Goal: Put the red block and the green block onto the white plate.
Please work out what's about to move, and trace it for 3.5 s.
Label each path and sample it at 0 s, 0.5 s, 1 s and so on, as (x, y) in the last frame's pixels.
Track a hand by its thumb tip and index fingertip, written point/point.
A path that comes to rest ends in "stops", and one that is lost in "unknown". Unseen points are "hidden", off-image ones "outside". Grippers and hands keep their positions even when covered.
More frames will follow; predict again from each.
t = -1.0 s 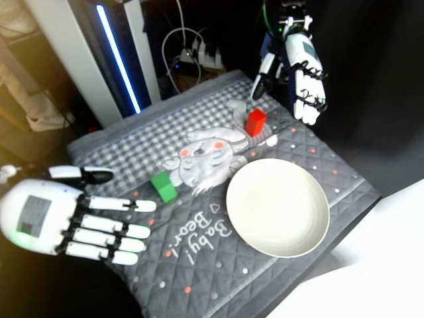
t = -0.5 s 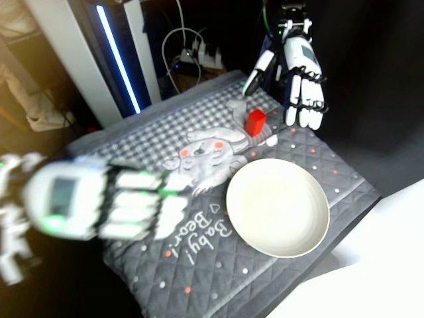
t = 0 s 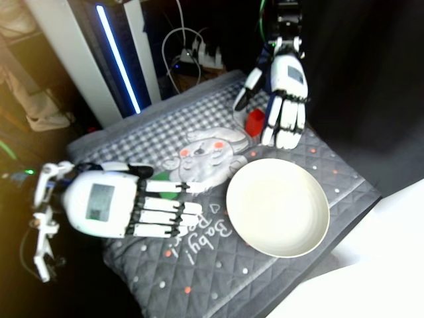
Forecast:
red block: (256, 123) (255, 122) (254, 121) (254, 120) (261, 126) (275, 170) (283, 174) (289, 178)
green block: (164, 187) (164, 187) (164, 185) (163, 183) (174, 185) (244, 197) (282, 204) (312, 210)
white plate: (278, 207) (277, 207) (277, 207) (276, 206) (276, 206) (293, 221) (303, 211) (311, 203)
left robot hand: (153, 172)/(204, 187) (154, 182)/(196, 194) (154, 186)/(188, 196) (153, 185)/(184, 195) (161, 187)/(201, 200) (233, 198)/(268, 214) (223, 173)/(268, 189) (215, 152)/(268, 169)
right robot hand: (236, 110)/(265, 144) (240, 117)/(260, 145) (242, 120)/(253, 141) (242, 121)/(250, 138) (246, 130)/(257, 149) (258, 171)/(272, 192) (253, 136)/(289, 160) (248, 108)/(302, 135)

